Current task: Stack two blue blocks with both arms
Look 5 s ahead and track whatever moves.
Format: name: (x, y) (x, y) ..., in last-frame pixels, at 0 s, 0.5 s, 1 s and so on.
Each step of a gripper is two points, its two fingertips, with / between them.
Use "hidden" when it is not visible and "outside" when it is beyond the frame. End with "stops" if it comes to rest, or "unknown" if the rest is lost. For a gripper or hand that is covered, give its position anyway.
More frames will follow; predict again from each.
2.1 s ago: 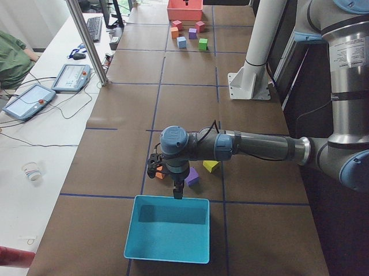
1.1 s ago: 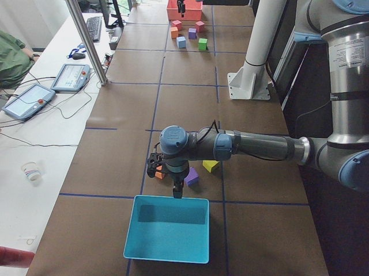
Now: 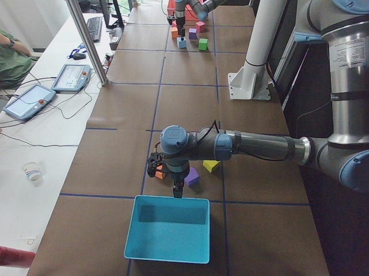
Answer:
light blue block: (182, 43) (179, 45) (177, 47) (175, 50) (173, 68) (172, 83) stops
robot's left gripper: (180, 194)/(182, 174) (180, 194)/(183, 174) (180, 194)/(183, 174) (180, 194)/(183, 174) (180, 194)/(183, 174) (180, 194)/(182, 173) (179, 193)/(182, 173) (170, 186)/(174, 166) (157, 175)/(163, 156) (154, 163)/(163, 146) (157, 150)/(166, 135)
robot's right gripper: (182, 41)/(179, 35) (183, 44)/(180, 39) (182, 46)/(180, 42) (176, 55)/(175, 51) (173, 77)/(174, 72) (173, 86)/(174, 80) (169, 81)/(171, 73) (160, 49)/(161, 42) (163, 18)/(161, 12) (183, 1)/outside (192, 1)/outside

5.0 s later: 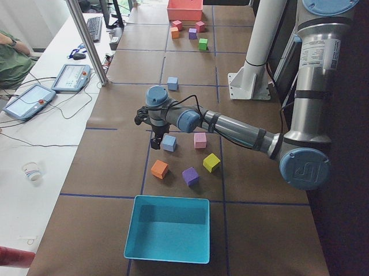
light blue block: (169, 143) (169, 143) (169, 143) (168, 142) (167, 141) (165, 114) (165, 91) (170, 82) (174, 75) stops
robot's left gripper: (158, 149)/(166, 134) (164, 146)/(171, 133) (166, 148)/(173, 135) (169, 151)/(174, 138) (169, 147)/(172, 139) (161, 122)/(164, 115) (169, 89)/(171, 82) (174, 79)/(175, 74) stops

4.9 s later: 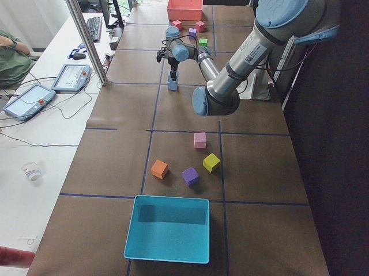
robot's left gripper: (174, 81)/(175, 75) (170, 79)/(172, 70) (162, 81)/(166, 71) (146, 112)/(155, 101) (138, 160)/(148, 144) (159, 197)/(165, 177) (162, 213)/(167, 192) stops

